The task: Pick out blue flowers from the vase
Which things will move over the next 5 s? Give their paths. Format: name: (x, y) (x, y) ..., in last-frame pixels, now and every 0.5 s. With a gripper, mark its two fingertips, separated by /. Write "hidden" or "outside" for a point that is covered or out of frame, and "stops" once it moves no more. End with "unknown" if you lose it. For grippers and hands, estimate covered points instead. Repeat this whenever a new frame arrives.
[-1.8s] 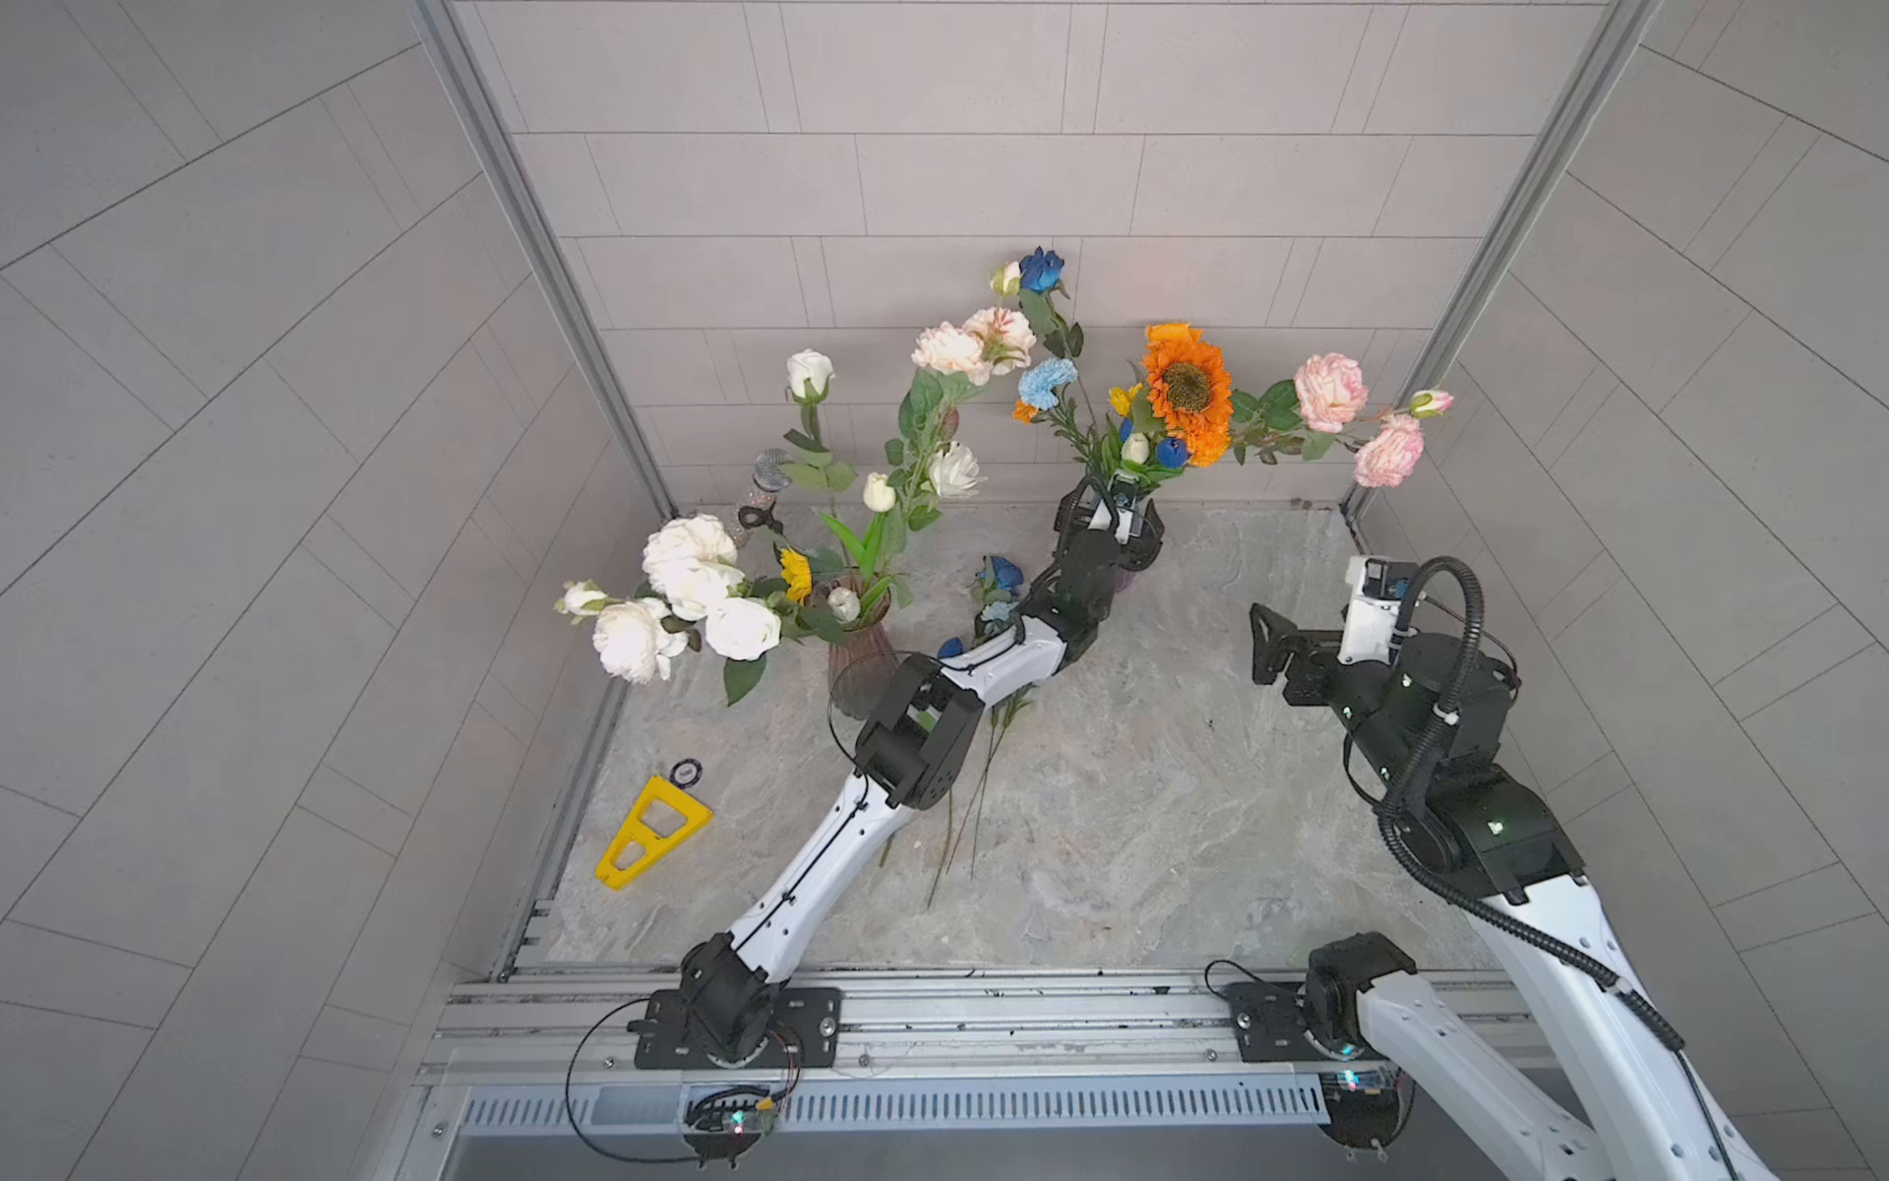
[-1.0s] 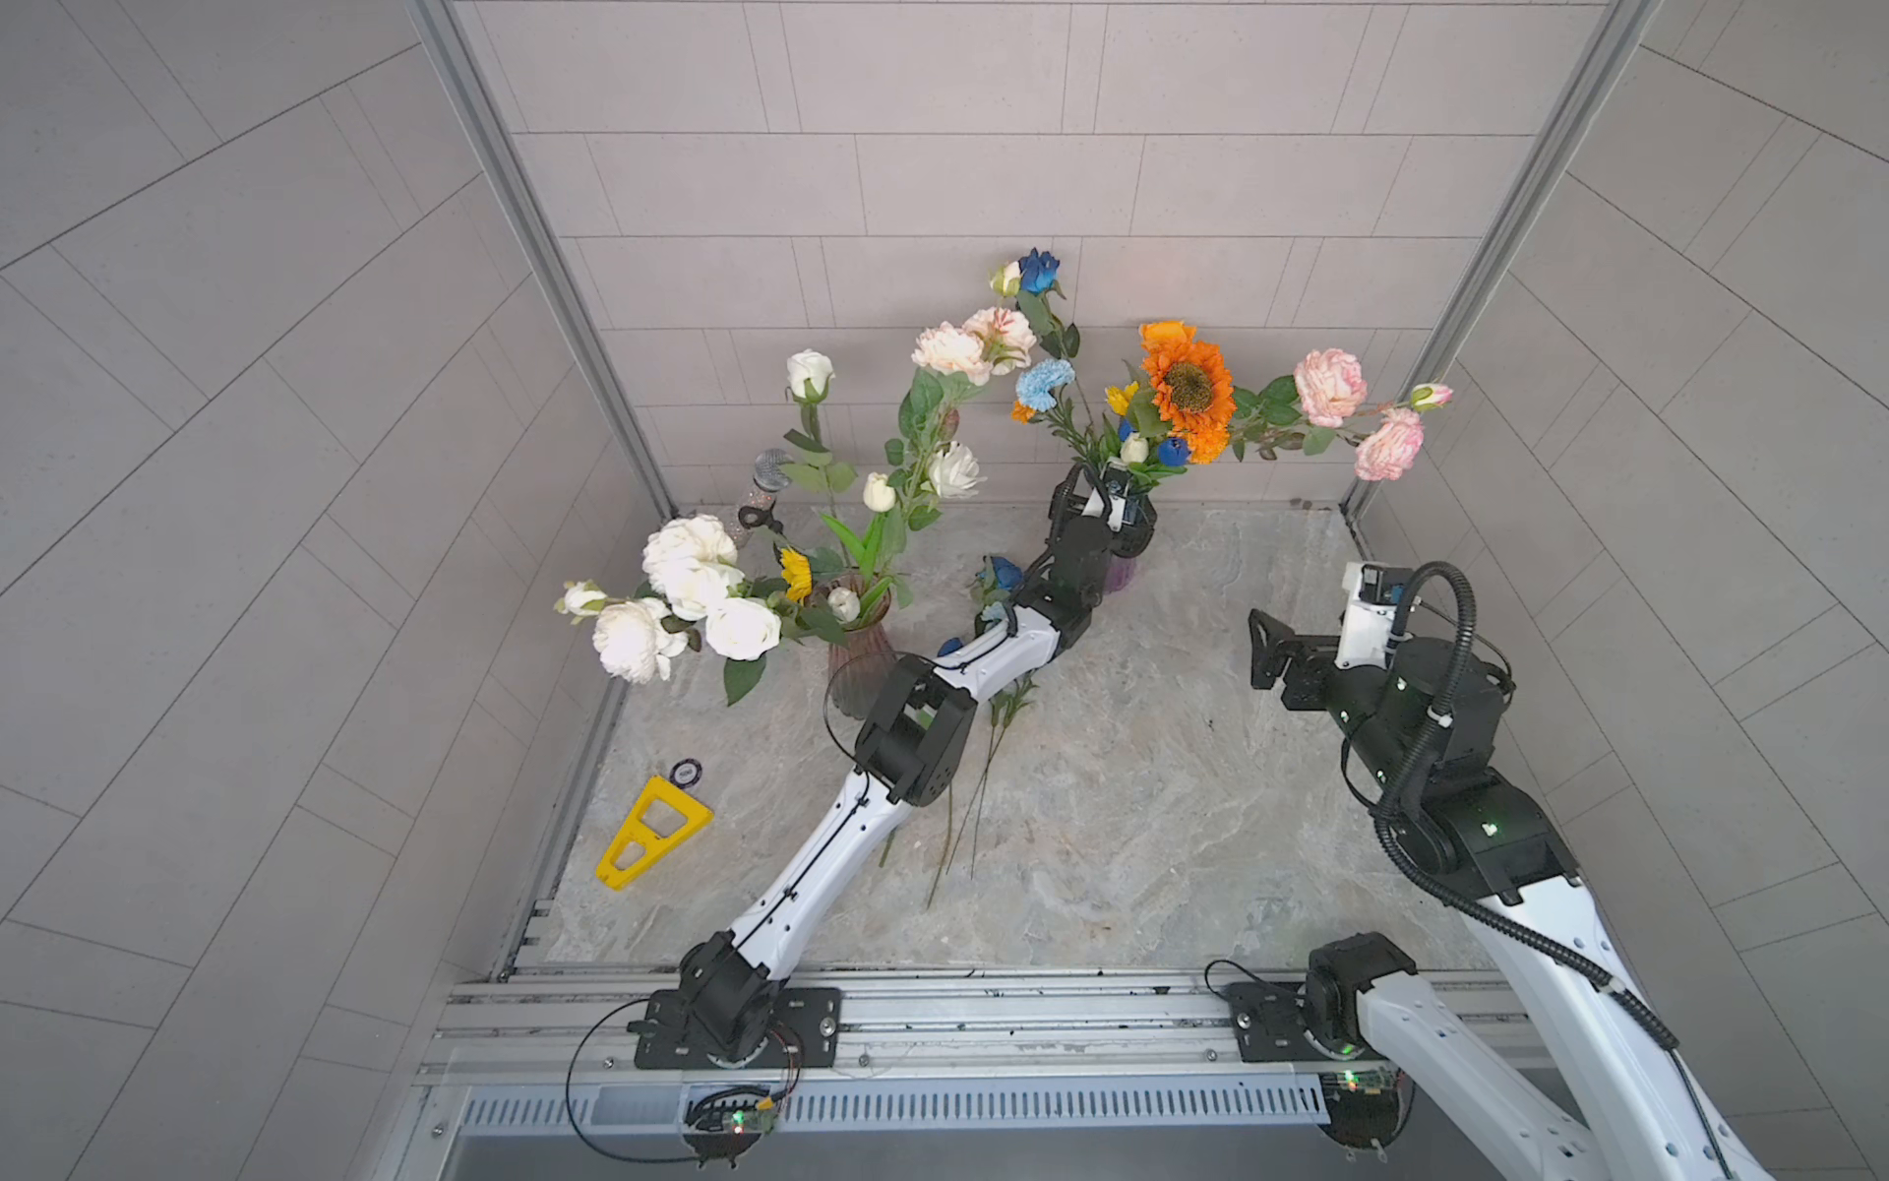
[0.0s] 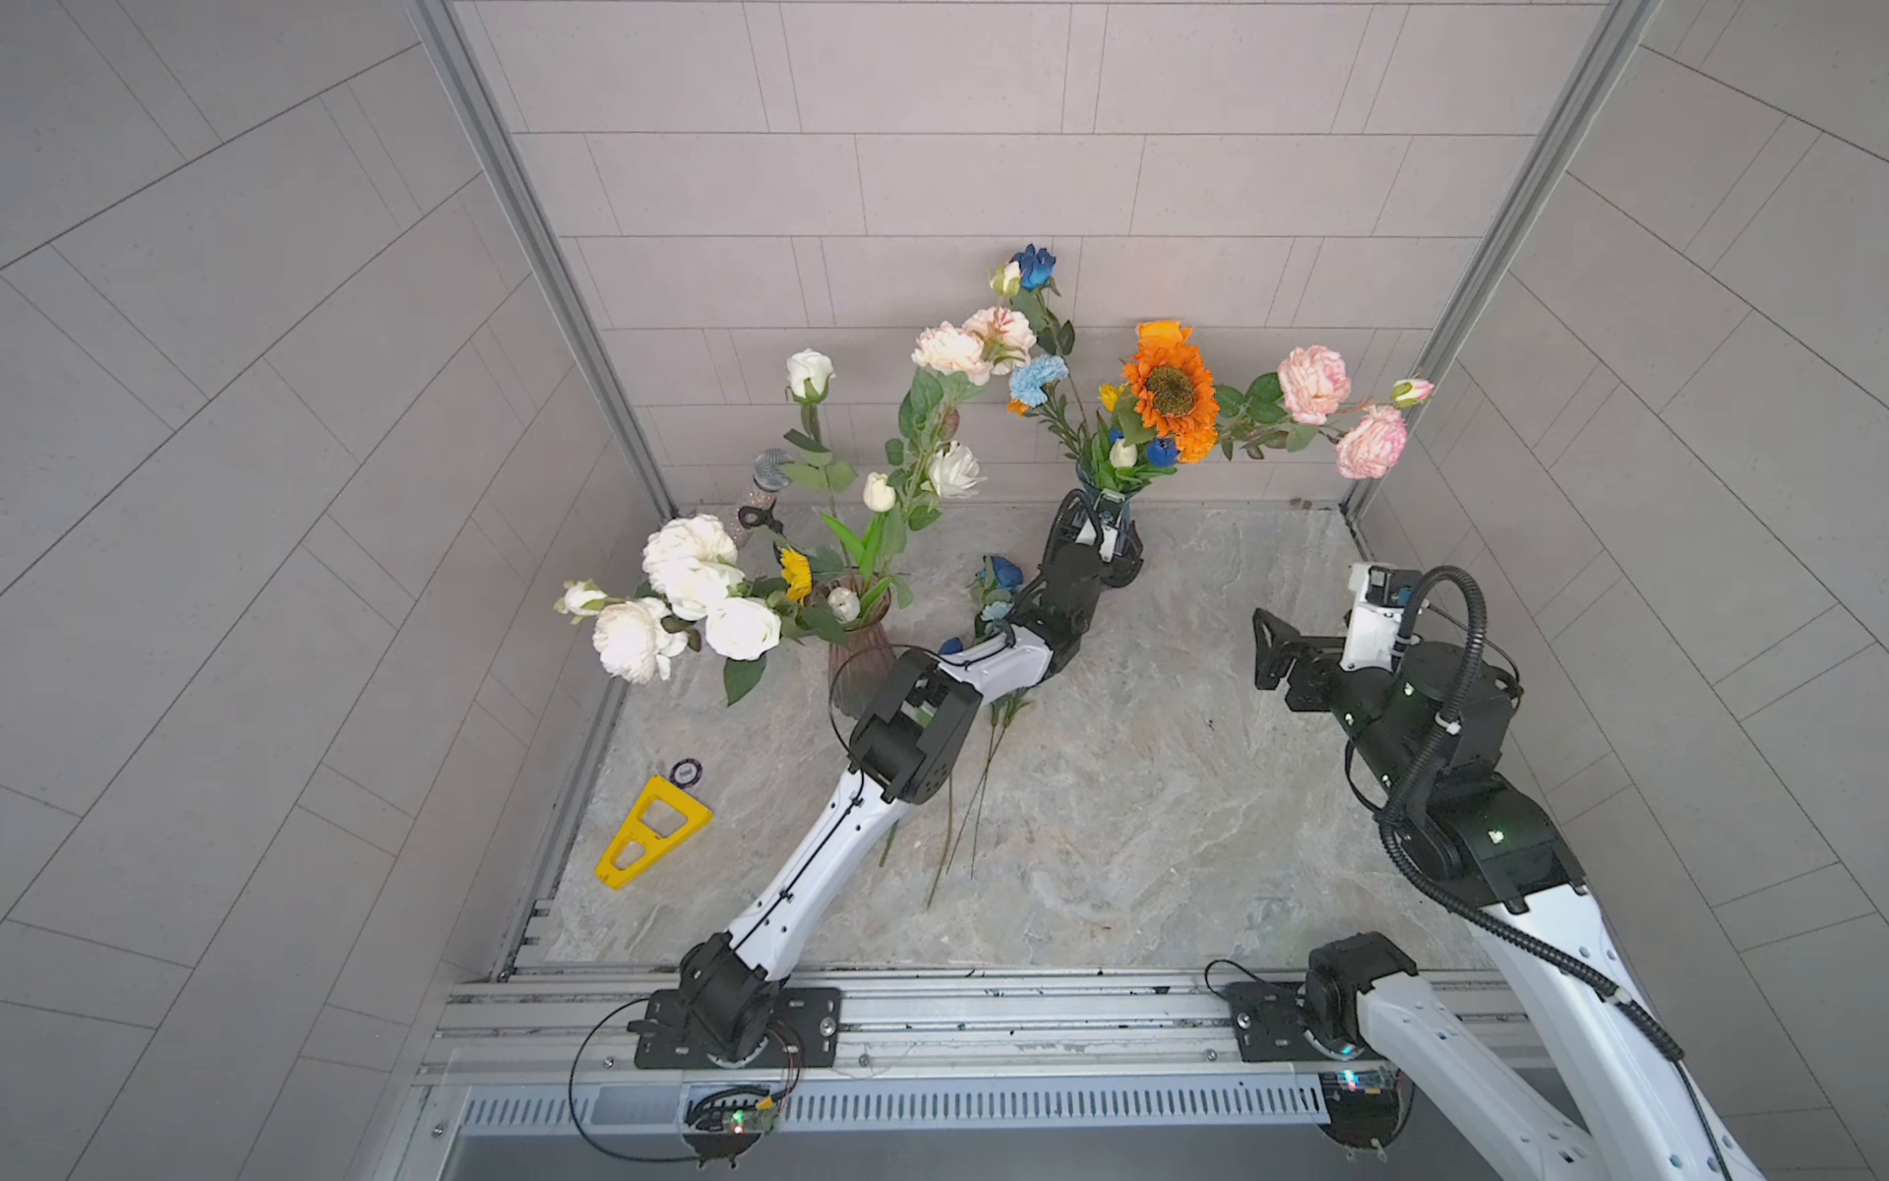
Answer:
left gripper: (1071, 505)/(1139, 526) (1071, 480)/(1147, 498) (1070, 469)/(1146, 488) (1063, 469)/(1138, 490) (1063, 469)/(1136, 490) (1063, 467)/(1136, 488) (1063, 465)/(1136, 486) (1061, 466)/(1134, 486) (1060, 469)/(1131, 490) (1055, 479)/(1123, 500) (1058, 490)/(1122, 510)

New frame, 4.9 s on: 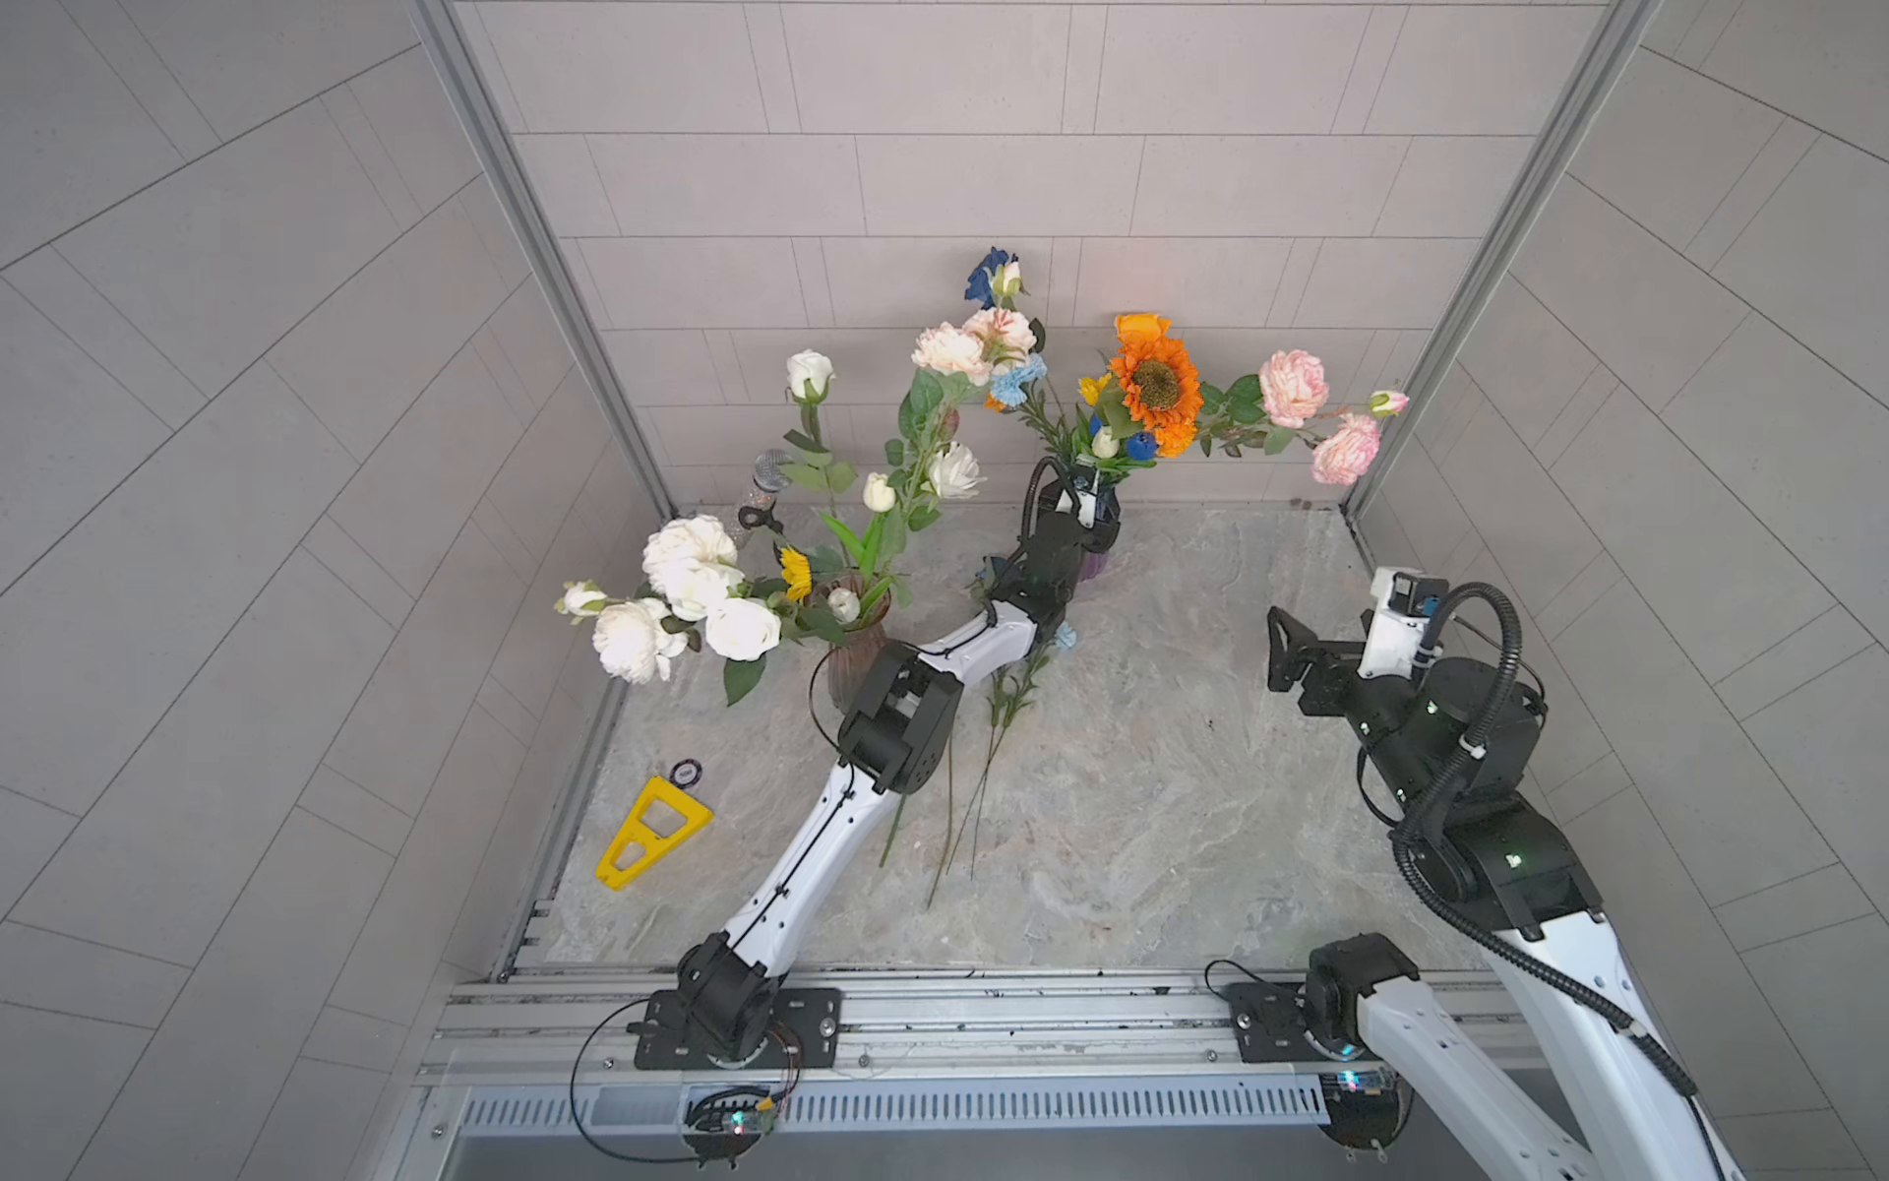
purple and blue glass vase: (1083, 528) (1115, 569) (1142, 605) (1154, 629) (1154, 641) stops
dark blue rose: (1033, 384) (1081, 416) (1117, 445) (1122, 467) (1116, 481) (1123, 480) (1130, 479) (1141, 472) (1166, 443) (1227, 389) (1271, 357)
light blue carnation: (1042, 434) (1077, 473) (1107, 508) (1117, 530) (1113, 540) (1117, 540) (1121, 540) (1125, 540) stops
pink peony stem: (1266, 431) (1316, 490) (1361, 537) (1385, 561) (1390, 576) (1392, 581) (1394, 586) stops
orange sunflower: (1145, 413) (1184, 459) (1220, 499) (1236, 523) (1228, 534) (1227, 538) (1226, 541) (1226, 543) stops
left gripper: (1051, 481)/(1116, 502) (1086, 524)/(1149, 544) (1117, 559)/(1180, 581) (1128, 578)/(1194, 601) (1125, 588)/(1192, 611) (1126, 589)/(1194, 612) (1127, 590)/(1197, 613) stops
right gripper: (1272, 608)/(1275, 644) (1292, 580)/(1298, 617) (1299, 506)/(1313, 548) (1238, 388)/(1265, 434) (1122, 375)/(1151, 410) (1115, 383)/(1140, 410) (1109, 392)/(1128, 410) (1111, 392)/(1125, 404) (1145, 360)/(1154, 372) (1219, 311)/(1225, 325) (1272, 283)/(1280, 298)

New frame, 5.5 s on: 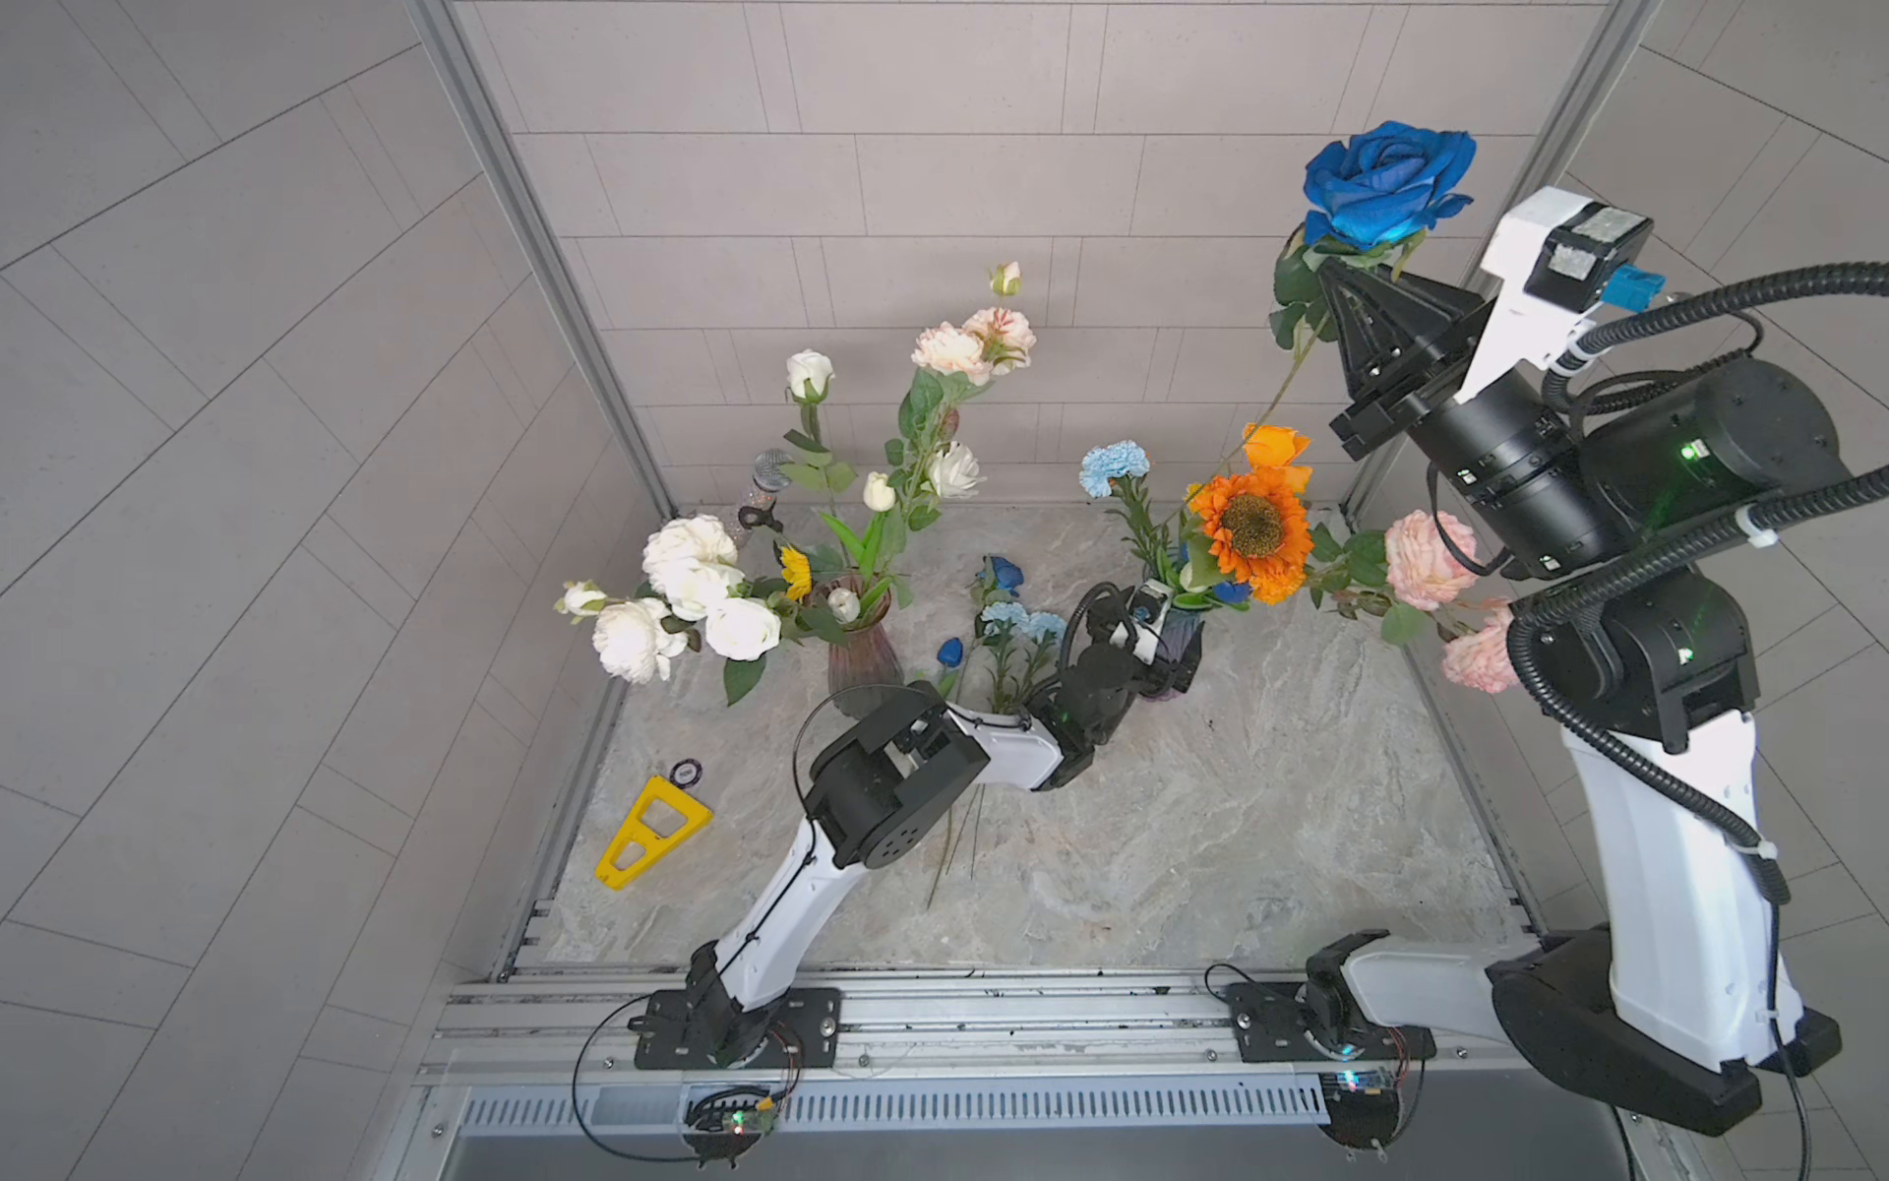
dark blue rose: (1310, 331) (1284, 331) (1154, 468) (1046, 602) (1039, 673) (1055, 678) (1075, 670) (1090, 703) (1099, 728) stops
left gripper: (1119, 596)/(1201, 629) (1074, 599)/(1151, 641) (984, 616)/(1069, 660) (905, 633)/(997, 680) (888, 648)/(979, 692) (892, 650)/(983, 694) (894, 650)/(983, 694) (896, 650)/(985, 694) (897, 648)/(986, 692) (908, 627)/(984, 660) (959, 596)/(1030, 638)
right gripper: (1319, 260)/(1331, 275) (1293, 263)/(1305, 278) (1149, 381)/(1159, 394) (1024, 493)/(1033, 504) (1000, 548)/(1009, 556) (1006, 554)/(1018, 559) (1021, 561)/(1033, 565) (1059, 594)/(1078, 593) (1063, 612)/(1097, 608) (1029, 629)/(1057, 643) (1127, 670)/(1137, 703)

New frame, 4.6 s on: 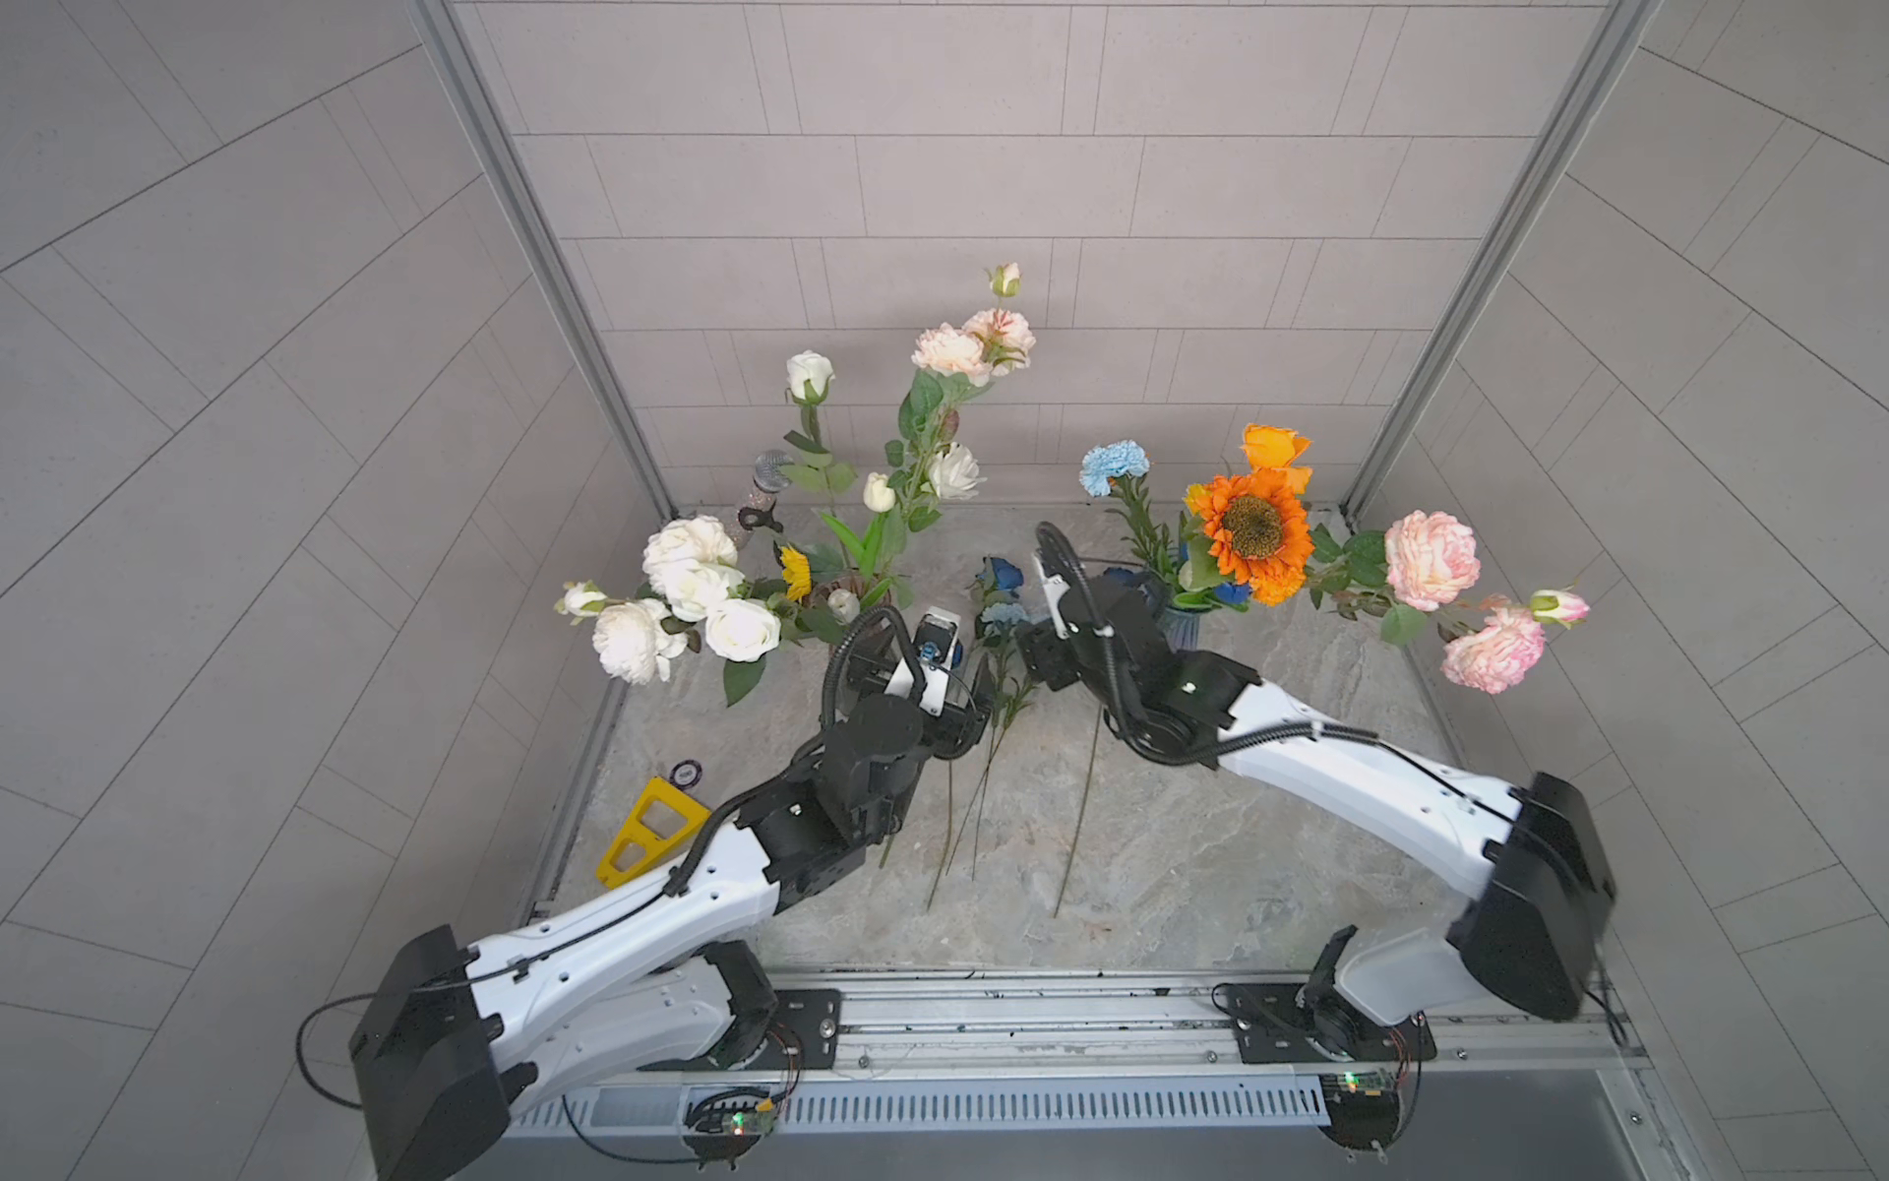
light blue carnation: (1136, 540) (1136, 540) (1136, 540) (1136, 540) (1136, 540) (1136, 540) (1136, 540) (1136, 540) (1136, 540) (1138, 534) (1150, 501)
pink peony stem: (1402, 599) (1402, 599) (1405, 585) (1411, 561) (1414, 517) (1409, 503) (1406, 492) stops
left gripper: (912, 620)/(983, 650) (971, 590)/(1042, 635) (1006, 561)/(1067, 592) (1036, 540)/(1089, 561) (1045, 523)/(1095, 537) (1034, 514)/(1084, 513) (1055, 513)/(1101, 498) (1091, 514)/(1128, 503) (1122, 509)/(1150, 503) (1131, 496)/(1148, 496) (1146, 444)/(1158, 449)
right gripper: (1021, 635)/(1045, 655) (1154, 679)/(1160, 715) (1242, 640)/(1236, 679) (1290, 579)/(1278, 614) (1316, 549)/(1296, 585) (1323, 536)/(1307, 567) (1323, 520)/(1308, 550) stops

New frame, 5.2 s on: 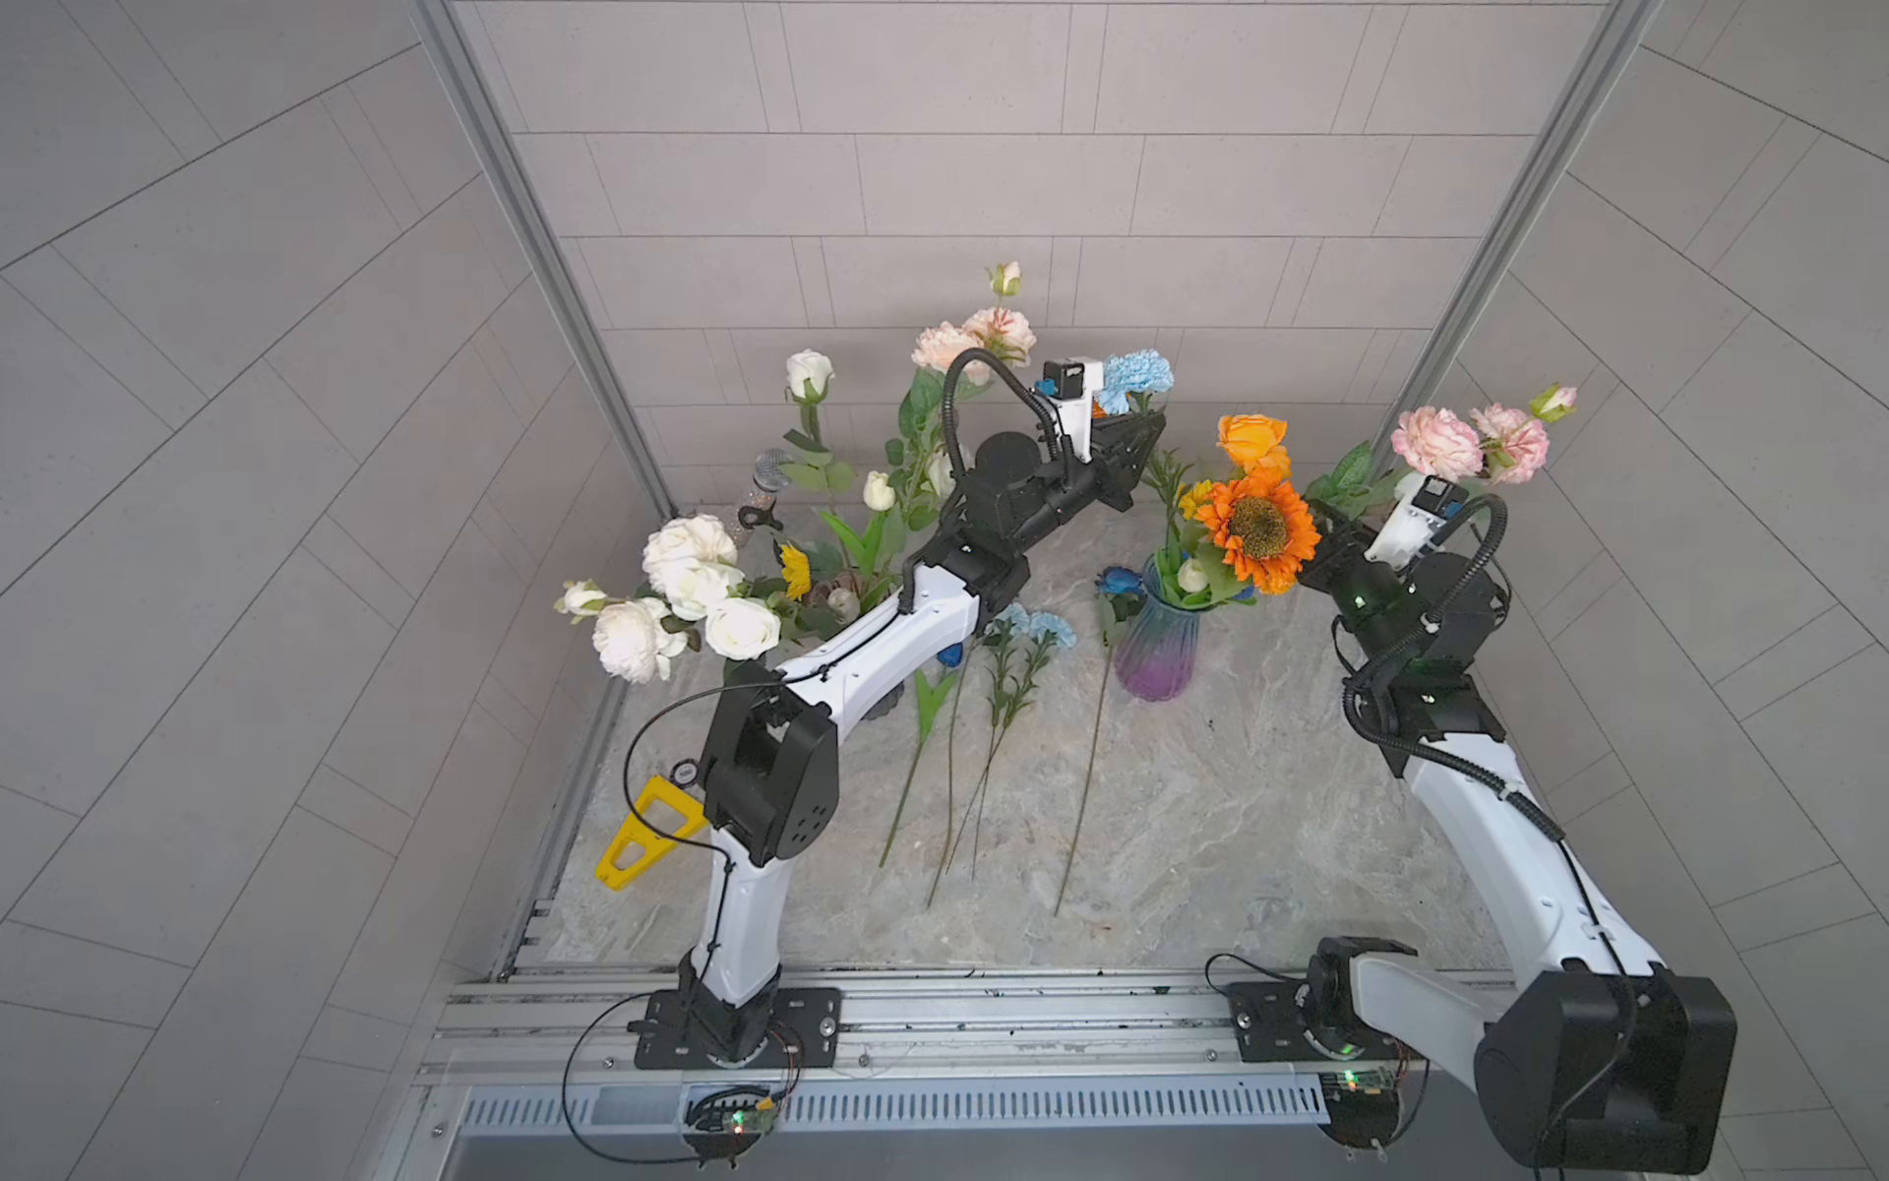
light blue carnation: (1157, 481) (1155, 528) (1149, 537) (1143, 528) (1145, 537) (1146, 534) (1148, 530) (1150, 526) (1150, 519) (1146, 503) (1125, 484)
pink peony stem: (1402, 487) (1404, 493) (1408, 510) (1413, 537) (1421, 574) (1418, 577) (1423, 567) stops
left gripper: (1154, 413)/(1166, 419) (1158, 477)/(1168, 485) (1151, 491)/(1160, 499) (1140, 478)/(1149, 487) (1145, 490)/(1154, 498) (1146, 486)/(1155, 495) (1151, 481)/(1160, 490) (1156, 476)/(1165, 485) (1159, 467)/(1168, 476) (1151, 442)/(1162, 451) (1124, 412)/(1134, 421)
right gripper: (1319, 517)/(1305, 546) (1309, 521)/(1294, 555) (1305, 525)/(1301, 566) (1318, 522)/(1345, 561) (1353, 451)/(1439, 455) (1279, 287)/(1349, 282) (1239, 361)/(1291, 366) (1198, 436)/(1233, 450) (1165, 497)/(1186, 519) (1162, 503)/(1183, 531) (1159, 509)/(1181, 541)

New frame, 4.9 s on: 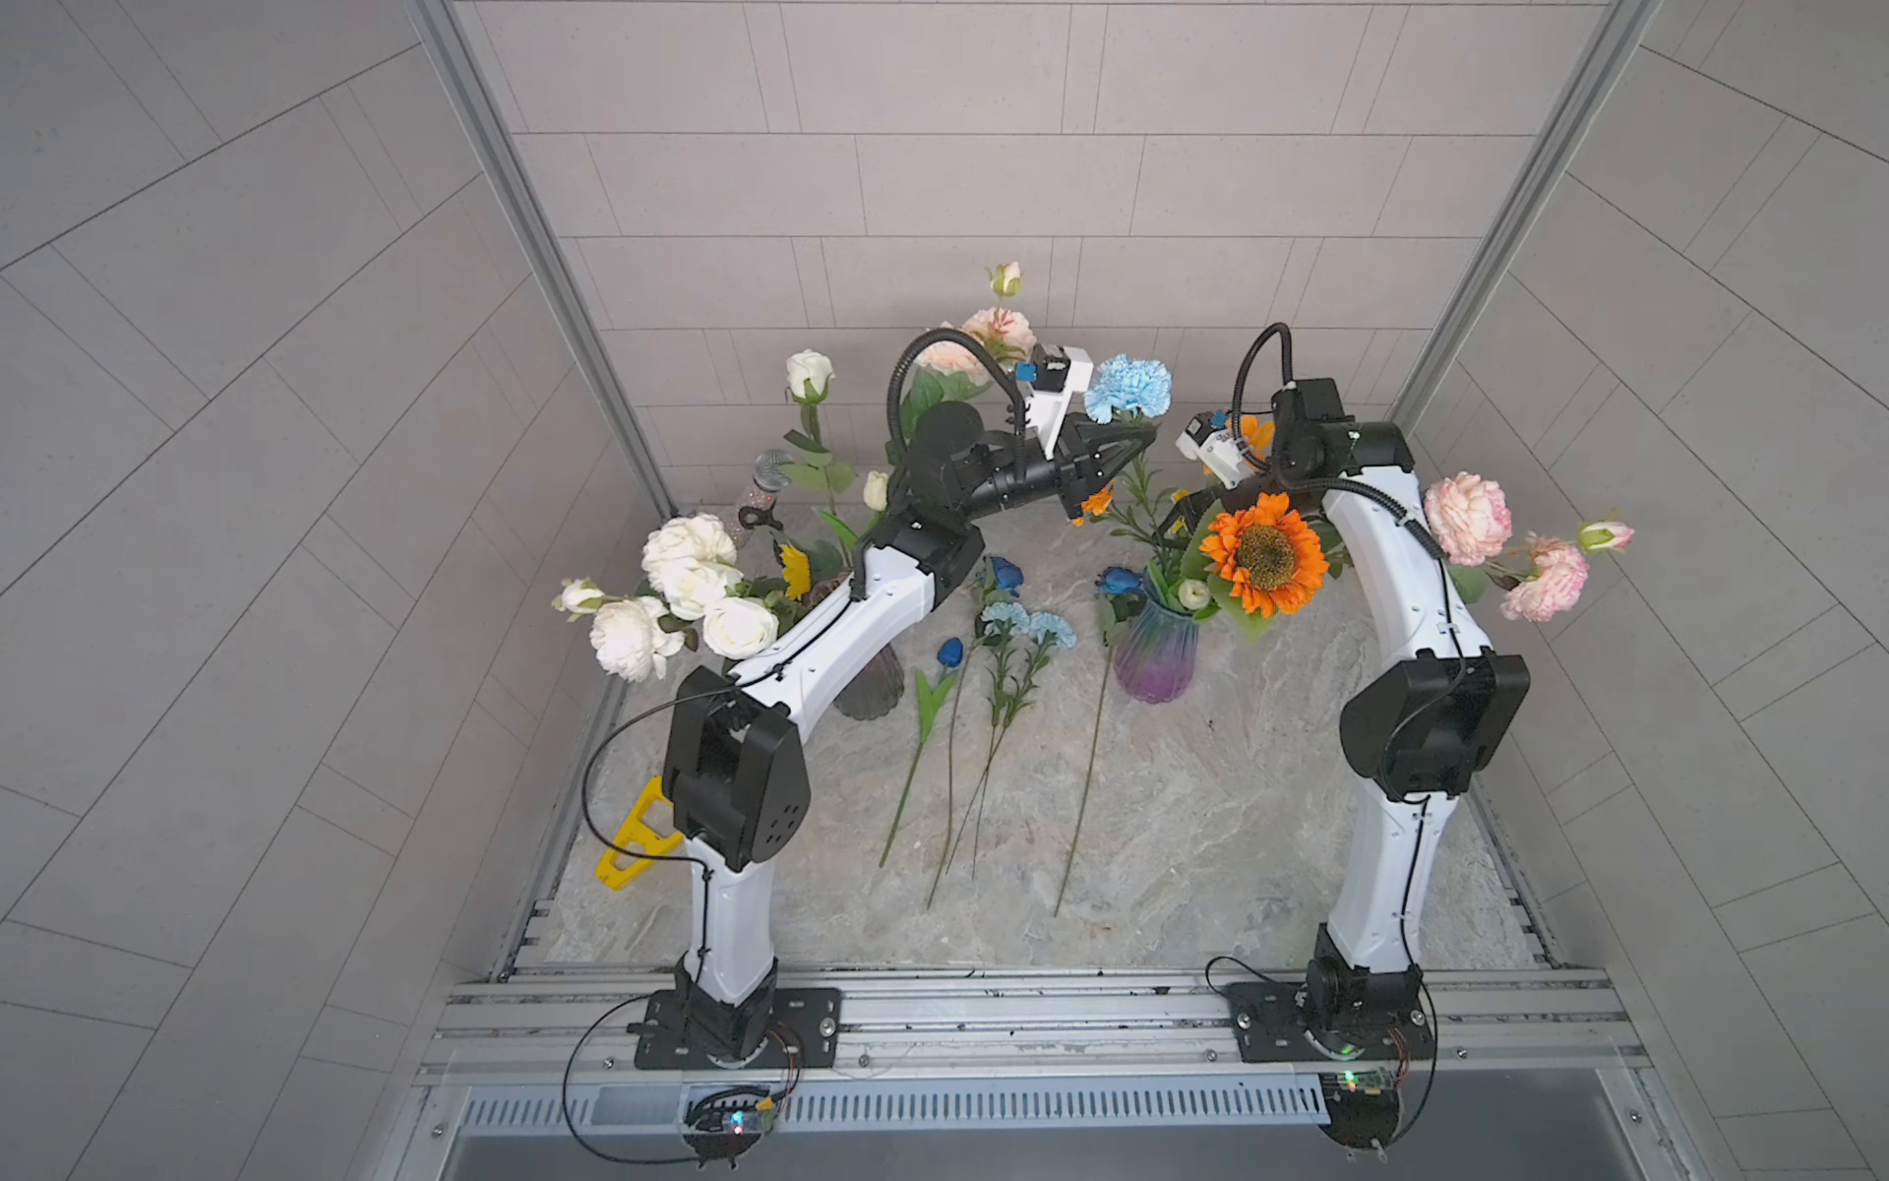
light blue carnation: (1142, 490) (1060, 517) (1026, 624) (1049, 705) (1057, 715) stops
orange sunflower: (1254, 570) (1252, 563) (1248, 553) (1248, 555) (1248, 555) (1248, 555) (1248, 555) (1248, 555) (1247, 547) (1241, 534) (1254, 540)
left gripper: (1145, 422)/(1157, 431) (1064, 430)/(1073, 439) (1050, 536)/(1059, 546) (1072, 634)/(1081, 646) (1077, 629)/(1086, 641) (1077, 623)/(1098, 644) (1086, 561)/(1107, 570) (1103, 533)/(1126, 545) (1082, 557)/(1104, 571) (1064, 563)/(1085, 578) (1060, 561)/(1080, 576)
right gripper: (1160, 508)/(1181, 540) (1162, 503)/(1185, 529) (1180, 468)/(1210, 483) (1212, 427)/(1256, 438) (1263, 437)/(1308, 458) (1334, 514)/(1343, 552) (1328, 593)/(1337, 626) (1259, 629)/(1293, 645) (1245, 612)/(1274, 607) (1233, 593)/(1257, 578) (1213, 573)/(1254, 576)

